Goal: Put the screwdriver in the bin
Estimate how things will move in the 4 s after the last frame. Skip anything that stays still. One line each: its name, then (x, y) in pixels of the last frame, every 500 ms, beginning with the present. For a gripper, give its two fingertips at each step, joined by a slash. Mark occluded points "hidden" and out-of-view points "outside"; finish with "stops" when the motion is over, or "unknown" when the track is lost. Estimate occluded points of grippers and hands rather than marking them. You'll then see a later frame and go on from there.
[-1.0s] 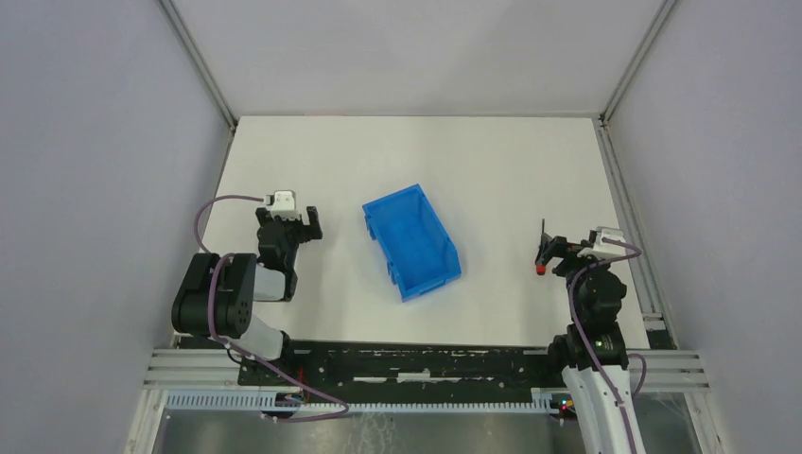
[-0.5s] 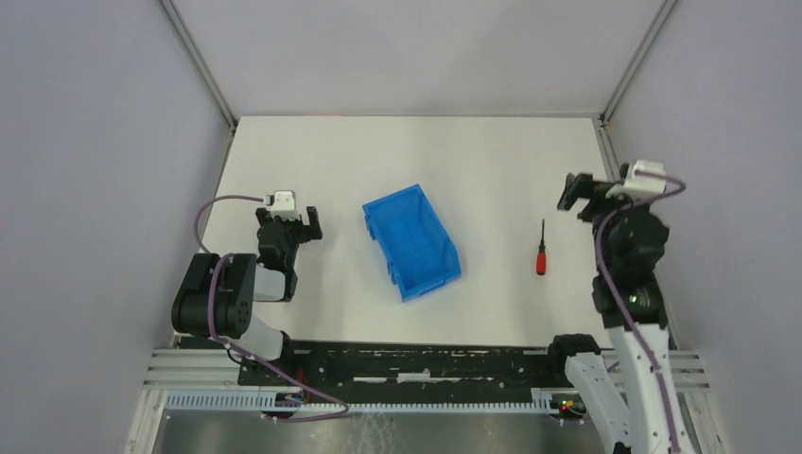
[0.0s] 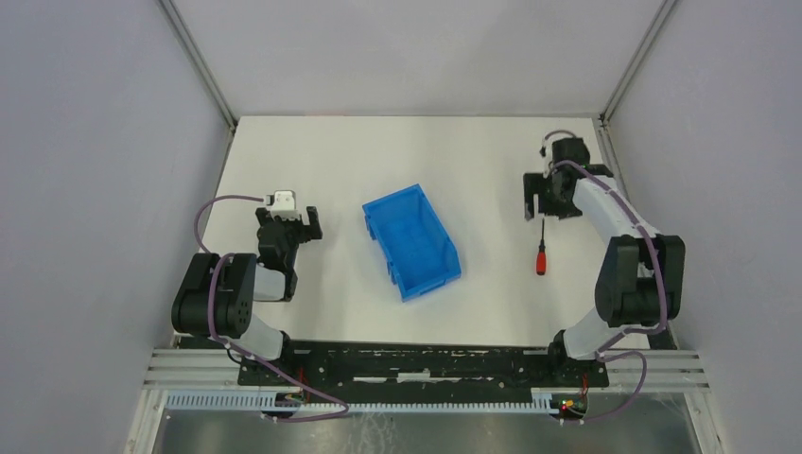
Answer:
red-handled screwdriver: (541, 247) (544, 238) (545, 181) (415, 207) (417, 241) stops
robot's right gripper: (528, 215)/(559, 215) (542, 251)/(543, 251) (554, 185)/(555, 185) (415, 218)/(416, 217) (421, 253)/(422, 252) (412, 253)/(422, 246) (405, 195)/(441, 177) (532, 212)/(573, 215) unknown

